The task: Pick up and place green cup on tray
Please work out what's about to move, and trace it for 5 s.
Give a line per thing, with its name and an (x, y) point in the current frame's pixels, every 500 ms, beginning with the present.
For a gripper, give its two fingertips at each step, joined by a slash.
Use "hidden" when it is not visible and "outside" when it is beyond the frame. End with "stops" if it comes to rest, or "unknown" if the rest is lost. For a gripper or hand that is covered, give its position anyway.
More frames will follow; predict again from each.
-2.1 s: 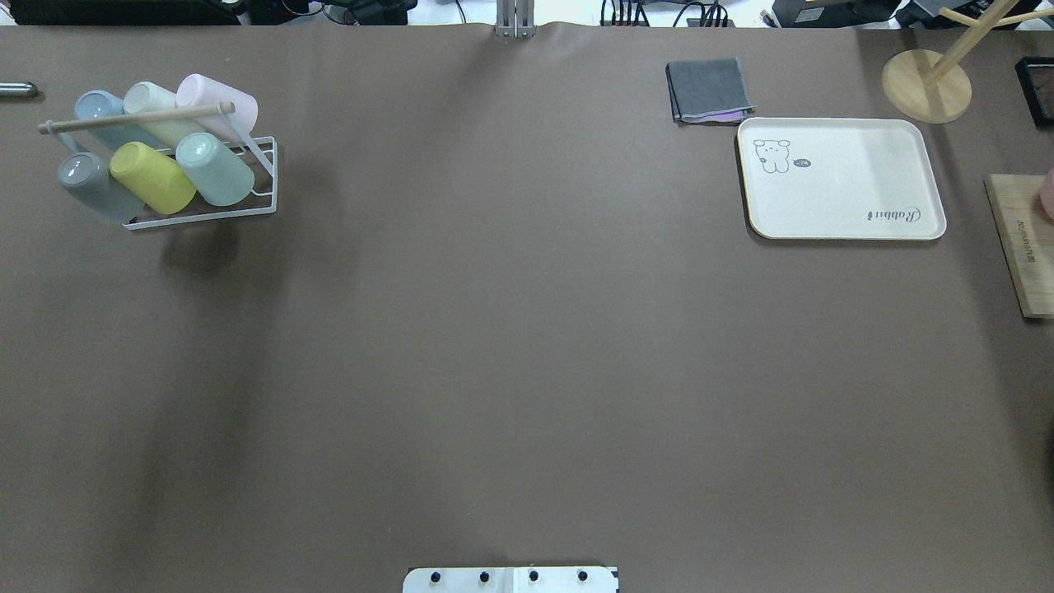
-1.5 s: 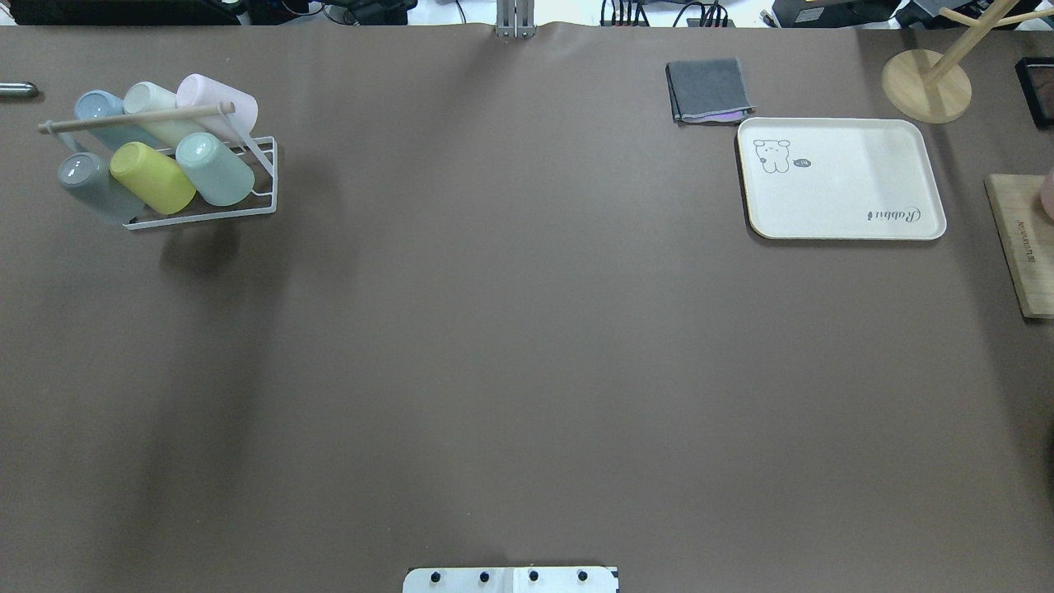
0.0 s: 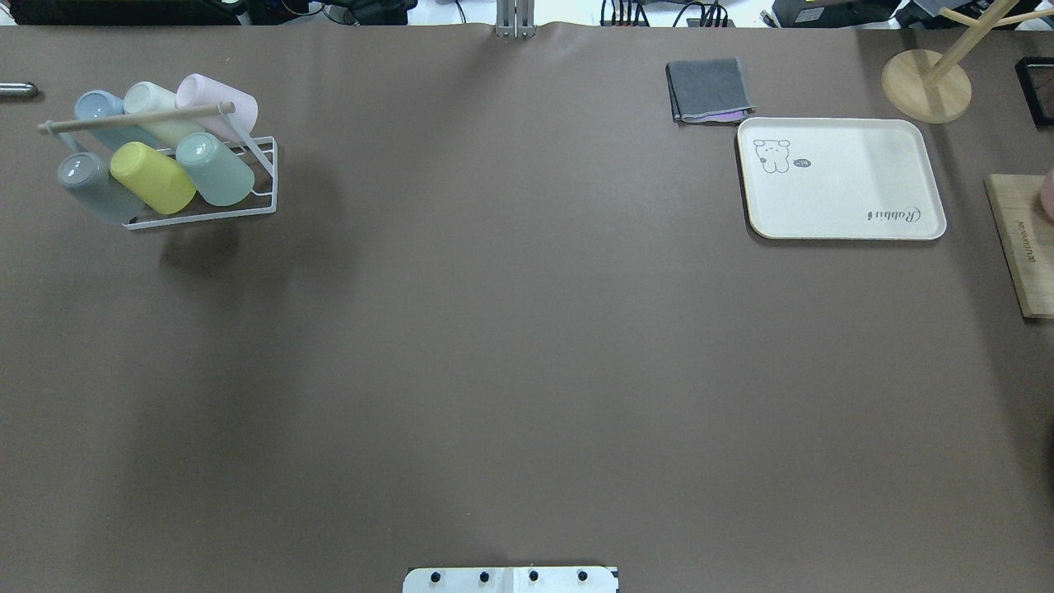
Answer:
robot's left gripper: outside outside outside/(61, 162) (137, 168)/(197, 212) (169, 117)/(199, 198) (233, 146)/(217, 224) (268, 190)/(224, 247) (259, 225)/(207, 267) (264, 223)/(211, 261) (263, 204)/(209, 238) (267, 200)/(212, 224)
robot's right gripper: outside outside (1044, 195)/outside (998, 192)/(1052, 186) (950, 191)/(1004, 186) (938, 203)/(993, 197) (932, 203)/(985, 196) (930, 205)/(980, 199) (924, 204)/(966, 199) (924, 209)/(959, 204) (929, 207)/(949, 204)

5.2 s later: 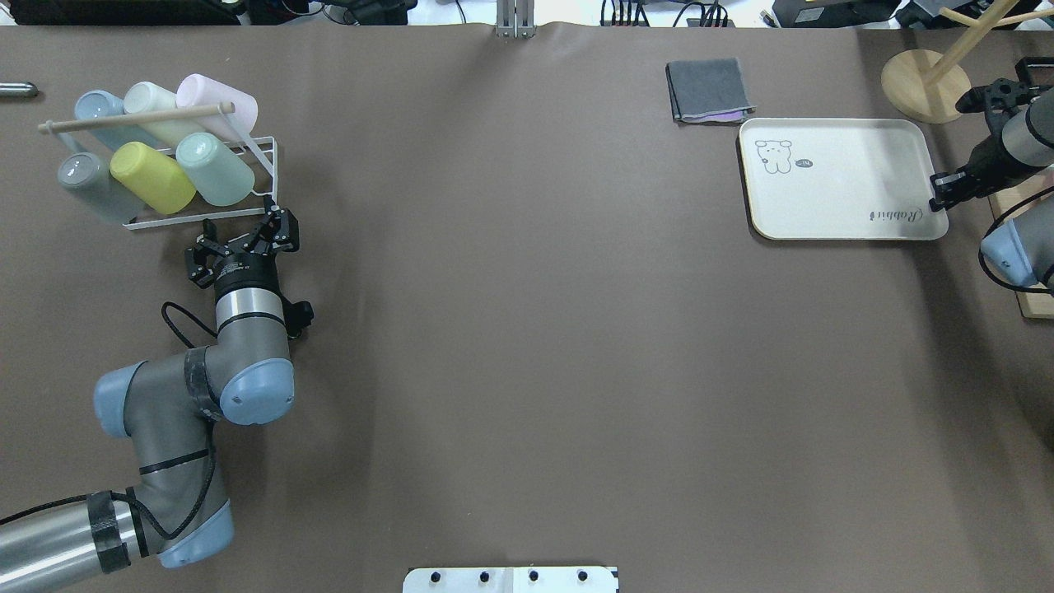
white rectangular tray: (842, 178) (837, 188) (832, 184) (861, 138) (794, 122) (723, 111) (594, 178) (551, 214) (514, 247) (508, 260) (508, 267)
robot's left gripper: (267, 201)/(213, 222) (265, 193)/(208, 214) (247, 194)/(188, 214) (263, 186)/(202, 204) (253, 171)/(193, 190) (240, 165)/(181, 186) (240, 162)/(182, 182) (253, 159)/(194, 177) (253, 161)/(194, 179) (254, 163)/(197, 181) (257, 163)/(205, 178)
robot's right gripper: (933, 207)/(943, 205) (933, 205)/(937, 205) (934, 194)/(936, 194) (971, 153)/(974, 153) (976, 119)/(978, 119) (839, 136)/(842, 137) (704, 209)/(707, 210) (636, 258)/(639, 258) (615, 279)/(618, 279) (609, 290)/(612, 291) (609, 296)/(612, 297)

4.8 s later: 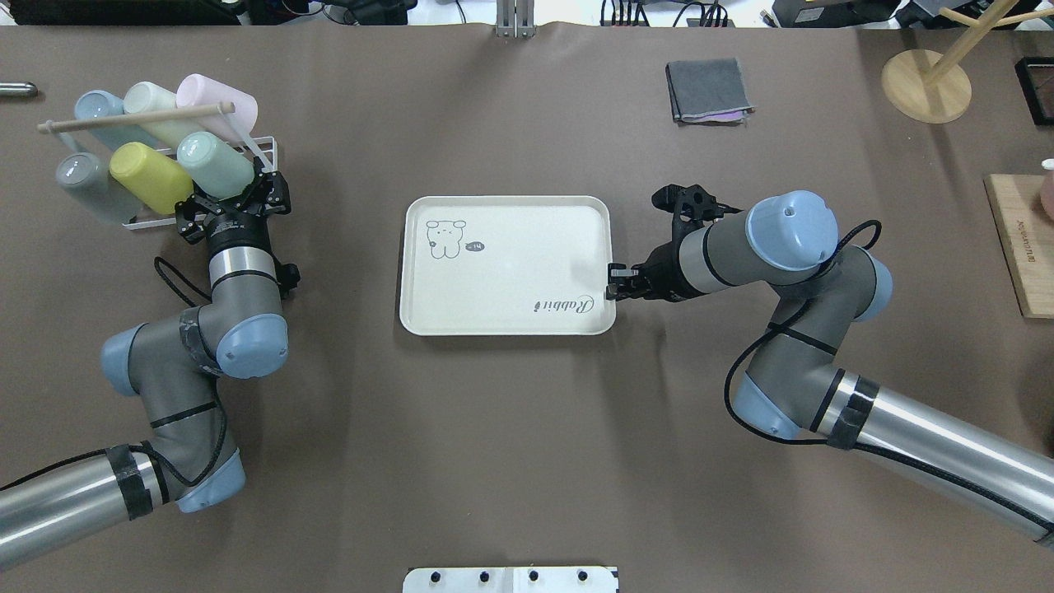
green cup: (214, 165) (217, 163) (217, 158) (217, 152) (214, 148) (209, 146) (199, 138) (188, 129) (189, 124) (200, 122) (211, 121)
robot's left gripper: (257, 163)/(202, 179) (257, 163)/(207, 178) (258, 158)/(206, 173) (260, 153)/(207, 166) (253, 152)/(199, 164) (251, 148)/(196, 159) (248, 139)/(190, 149) (236, 131)/(175, 140) (237, 116)/(179, 128) (250, 109)/(204, 128) (266, 108)/(241, 140)
robot's right gripper: (609, 295)/(611, 295) (603, 292)/(620, 295) (611, 248)/(662, 260) (711, 187)/(763, 198) (820, 177)/(878, 172) (961, 191)/(1031, 168) outside outside outside outside outside

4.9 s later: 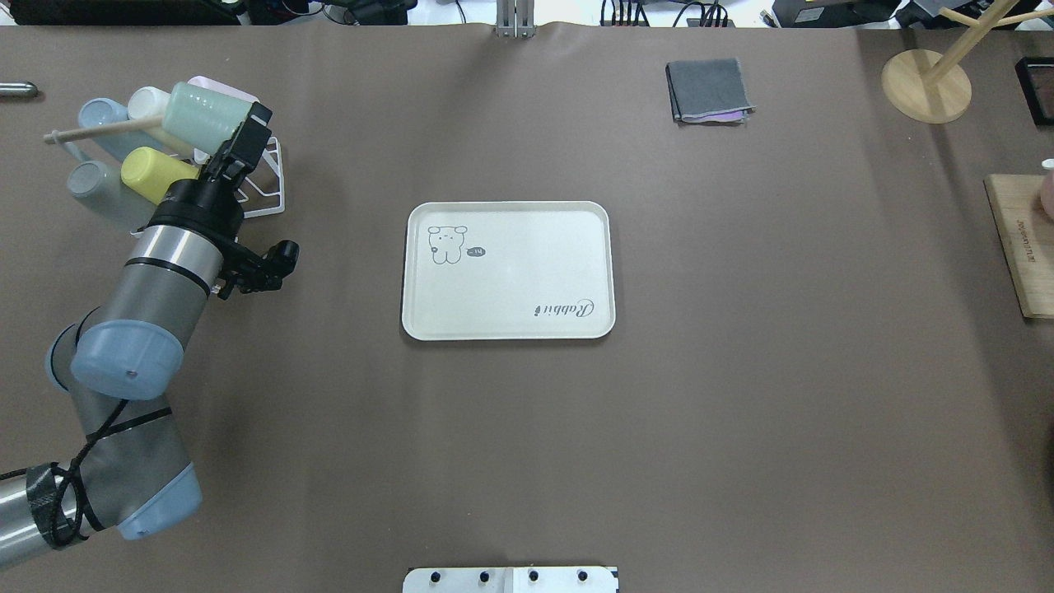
green cup: (209, 120) (240, 138) (299, 177) (368, 220) (421, 246) (459, 253) (490, 251) (514, 250) (520, 249) (520, 241) (511, 227)
robot's left gripper: (264, 109)/(237, 139) (285, 112)/(276, 153) (306, 132)/(319, 182) (362, 181)/(388, 229) (425, 213)/(456, 258) (449, 226)/(486, 262) (482, 221)/(522, 253) (504, 222)/(545, 251) (509, 226)/(549, 254) (506, 214)/(547, 242) (496, 196)/(538, 222)

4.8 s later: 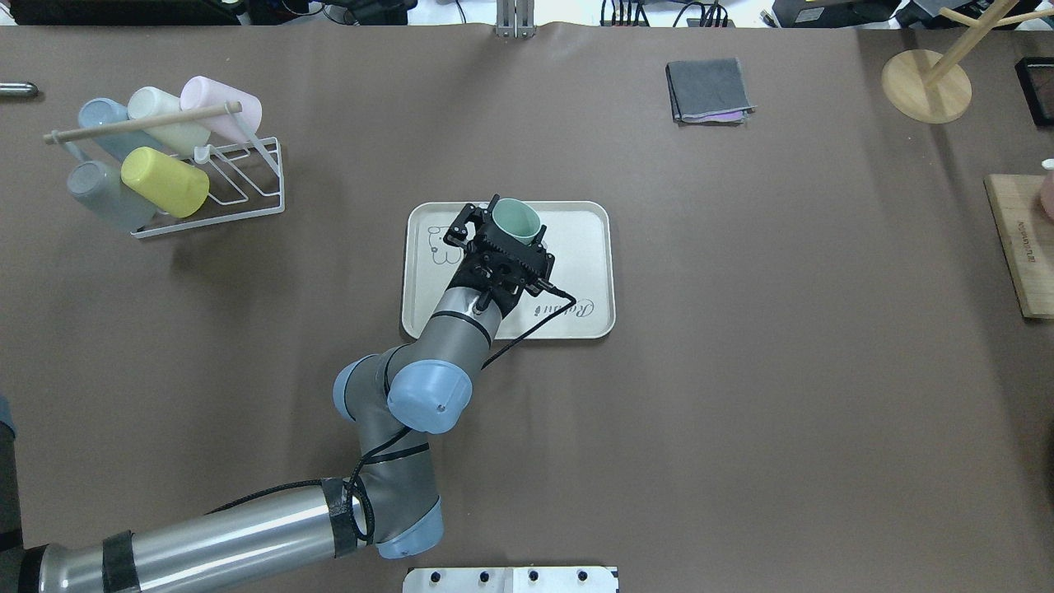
green cup: (514, 229) (506, 223) (503, 226) (502, 231) (499, 234) (497, 237) hidden hidden hidden hidden (496, 241)
robot's left gripper: (498, 201)/(540, 228) (489, 194)/(530, 220) (485, 196)/(527, 224) (484, 200)/(528, 228) (479, 207)/(526, 230) (478, 214)/(528, 237) (478, 213)/(533, 237) (479, 201)/(537, 227) (470, 168)/(530, 196) (373, 134)/(436, 157) (185, 54)/(261, 66)

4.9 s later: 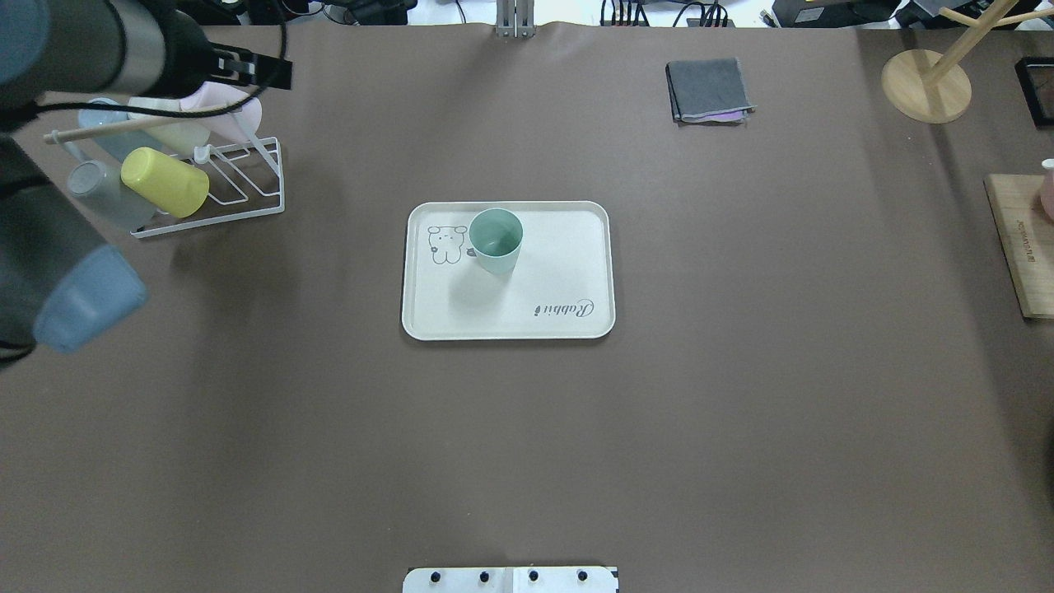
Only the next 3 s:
robot's left gripper: (208, 62)/(283, 76) outside/(45, 30) outside outside outside outside outside

